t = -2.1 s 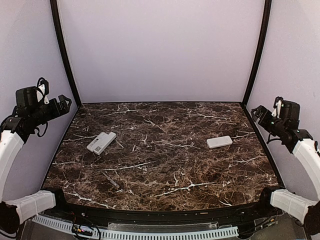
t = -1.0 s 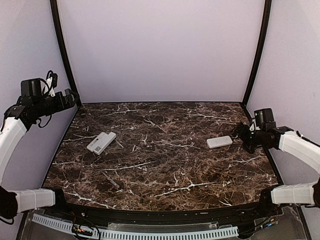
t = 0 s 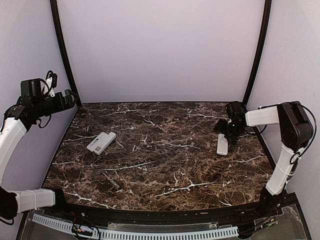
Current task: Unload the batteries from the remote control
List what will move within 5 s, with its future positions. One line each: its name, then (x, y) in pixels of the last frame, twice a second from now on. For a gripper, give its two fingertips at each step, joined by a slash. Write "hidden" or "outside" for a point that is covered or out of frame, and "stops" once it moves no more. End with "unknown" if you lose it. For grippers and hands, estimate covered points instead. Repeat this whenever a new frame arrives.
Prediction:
white remote control: (222, 145) (222, 145) (222, 145) (222, 144) (222, 144) (204, 141) (175, 145) (155, 151) (153, 153) stops
small white battery cover: (222, 136) hidden hidden hidden hidden (189, 131) (166, 136) (144, 143) (142, 146) stops
robot's left gripper: (63, 101)/(79, 96) (64, 102)/(79, 97) (64, 102)/(79, 97) (64, 102)/(79, 97) (65, 103)/(80, 98) (89, 119)/(101, 113) (120, 143)/(130, 134) (132, 146)/(141, 135) (138, 150)/(144, 142) (141, 150)/(144, 145) (143, 148)/(145, 147)
robot's right gripper: (215, 130)/(228, 140) (216, 136)/(231, 141) (215, 141)/(229, 144) (217, 144)/(228, 145) (216, 143)/(226, 144) (205, 136)/(215, 134) (167, 148)/(175, 141) (151, 158)/(158, 149) (151, 159)/(157, 150) stops

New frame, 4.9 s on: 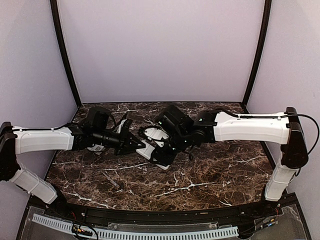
white remote control: (154, 155) (154, 154) (145, 144) (140, 133) (138, 128) (139, 127) (139, 127) (142, 132) (147, 131) (147, 136) (147, 137)
small white battery cover: (142, 148) (142, 147) (133, 137) (126, 129) (123, 125) (122, 123) (123, 123) (127, 128) (132, 127) (132, 132) (132, 134)
robot's left gripper: (143, 149)/(145, 147) (144, 148)/(145, 146) (134, 138)/(136, 136) (126, 129)/(127, 127) (122, 121)/(121, 121) (124, 122)/(123, 121) (125, 122)/(124, 121) (128, 127)/(128, 124) (127, 134)/(128, 125) (128, 132)/(133, 125) (130, 135)/(134, 130)
robot's right gripper: (151, 162)/(157, 152) (151, 162)/(159, 150) (151, 150)/(167, 137) (154, 131)/(169, 131) (147, 128)/(156, 129) (145, 131)/(148, 131) (147, 129)/(148, 129) (150, 133)/(151, 134) (154, 132)/(155, 133) (154, 136)/(156, 137) (154, 138)/(155, 139)

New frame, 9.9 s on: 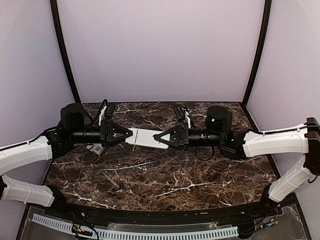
white remote control: (149, 139) (150, 137) (150, 137) (151, 137) (159, 134) (170, 128) (171, 131) (171, 133) (170, 135) (170, 135) (174, 142)
small white battery cover: (131, 136) (131, 134) (132, 133) (131, 132) (129, 126) (134, 123) hidden hidden (141, 145) stops
robot's left gripper: (131, 136)/(132, 133) (130, 134)/(131, 133) (129, 133)/(129, 132) (129, 131)/(129, 130) (126, 126)/(126, 126) (135, 122)/(135, 122) (142, 134)/(143, 134) (142, 138)/(142, 138) (142, 142)/(144, 142) (143, 141)/(147, 142) (126, 122)/(137, 122)
robot's right gripper: (156, 139)/(157, 140) (157, 137)/(158, 138) (157, 138)/(158, 139) (158, 138)/(159, 139) (166, 132)/(167, 134) (177, 129)/(178, 130) (178, 131)/(179, 132) (175, 135)/(177, 136) (175, 136)/(177, 137) (175, 136)/(177, 137) (178, 142)/(180, 143)

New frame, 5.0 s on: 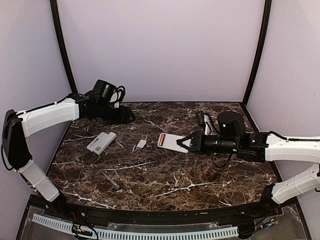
white remote control: (174, 143) (171, 157) (163, 167) (157, 174) (158, 175) (160, 177) stops
robot's left gripper: (124, 121)/(135, 119) (103, 126)/(115, 122) (96, 132)/(109, 127) (94, 137)/(107, 132) (94, 140)/(107, 135) (93, 145)/(106, 139) (93, 150)/(106, 144) (93, 164)/(104, 157) (101, 175)/(111, 169) (102, 176)/(110, 171) (105, 172)/(109, 170)
robot's right gripper: (178, 143)/(181, 143) (174, 156)/(176, 157) (164, 168)/(166, 169) (161, 172)/(163, 173) (161, 171)/(165, 173) (163, 173)/(172, 175) (166, 173)/(178, 175) (168, 172)/(183, 172) (170, 161)/(186, 162) stops

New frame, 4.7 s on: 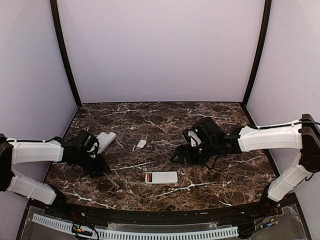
clear-handled screwdriver: (111, 181) (112, 180) (113, 180) (113, 180) (112, 181) (111, 179) (114, 167) (123, 148) (127, 139) (131, 136) (138, 131)
robot's left gripper: (103, 174)/(110, 170) (106, 170)/(109, 169) (107, 170)/(110, 169) (111, 170)/(113, 170) (112, 170)/(115, 171) (112, 171)/(113, 171) (115, 154)/(115, 154) (124, 135)/(124, 135) (126, 131)/(126, 131) (121, 135)/(127, 130) (128, 134)/(131, 128)
robot's right gripper: (172, 160)/(187, 162) (171, 161)/(186, 162) (170, 160)/(185, 162) (170, 160)/(185, 162) (170, 159)/(184, 162) (171, 160)/(186, 162) (167, 153)/(180, 154) (134, 156)/(145, 153) (125, 158)/(132, 156) (133, 157)/(135, 156) (142, 153)/(143, 152)

